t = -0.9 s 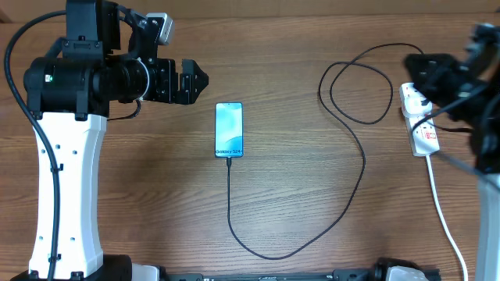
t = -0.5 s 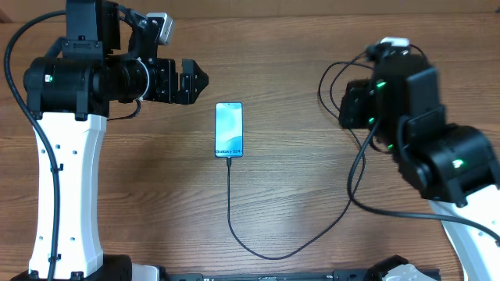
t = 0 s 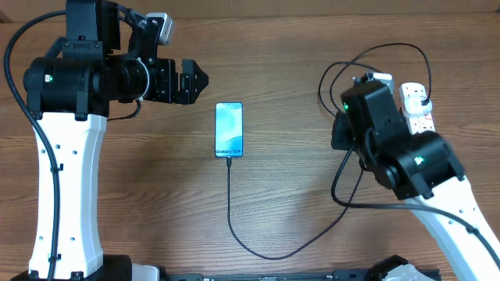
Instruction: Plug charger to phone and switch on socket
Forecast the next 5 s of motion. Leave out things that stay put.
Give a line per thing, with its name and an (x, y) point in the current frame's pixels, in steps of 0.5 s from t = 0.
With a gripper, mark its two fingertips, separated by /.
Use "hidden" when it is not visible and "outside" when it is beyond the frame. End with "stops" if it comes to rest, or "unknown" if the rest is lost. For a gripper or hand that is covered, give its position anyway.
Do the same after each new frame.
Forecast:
robot's right gripper: (351, 121)/(351, 121) (362, 147)/(362, 147) (340, 155)/(380, 164) (344, 153)/(385, 162) (357, 135)/(396, 142) (354, 151)/(391, 153) (351, 160)/(385, 159) (350, 160)/(385, 160) (351, 160)/(386, 160) stops

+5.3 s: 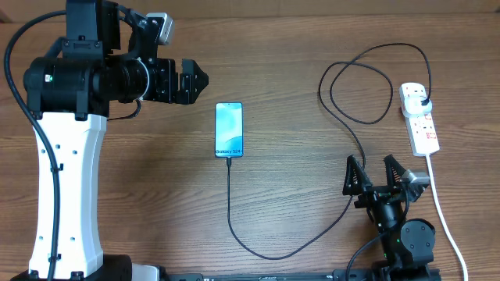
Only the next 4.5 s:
robot's left gripper: (166, 78)/(206, 80) (162, 83)/(203, 85) (137, 96)/(183, 99) (139, 119)/(184, 127) (145, 149)/(187, 158) (144, 161)/(186, 169) stops

